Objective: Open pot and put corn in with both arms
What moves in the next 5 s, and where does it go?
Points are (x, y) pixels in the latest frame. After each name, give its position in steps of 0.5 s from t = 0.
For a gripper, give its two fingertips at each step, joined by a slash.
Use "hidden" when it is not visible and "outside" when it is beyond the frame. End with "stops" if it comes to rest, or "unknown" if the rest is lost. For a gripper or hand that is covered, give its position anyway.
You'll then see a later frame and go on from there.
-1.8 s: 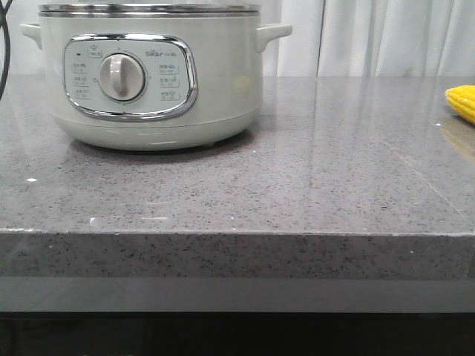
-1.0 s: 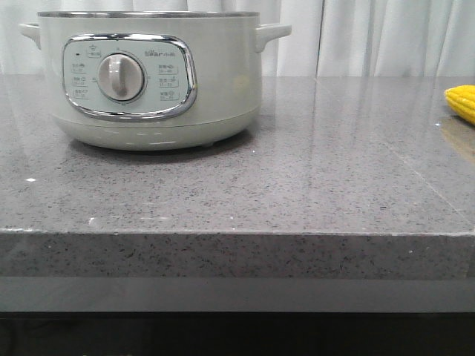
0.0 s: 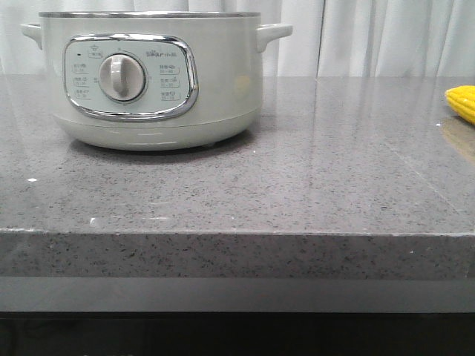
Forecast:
yellow corn cob: (466, 103) (466, 103) (466, 103) (466, 103) (466, 103) (466, 103) (465, 96) hidden hidden hidden (195, 3)
robot's right gripper: outside outside outside outside (470, 83)/outside (459, 109)/outside (470, 115)/outside outside outside outside outside

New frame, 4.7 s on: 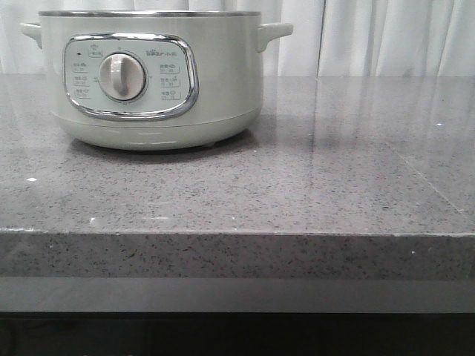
robot's right gripper: outside outside (167, 12)/(196, 12) (161, 12)/(202, 12) outside outside outside outside stops

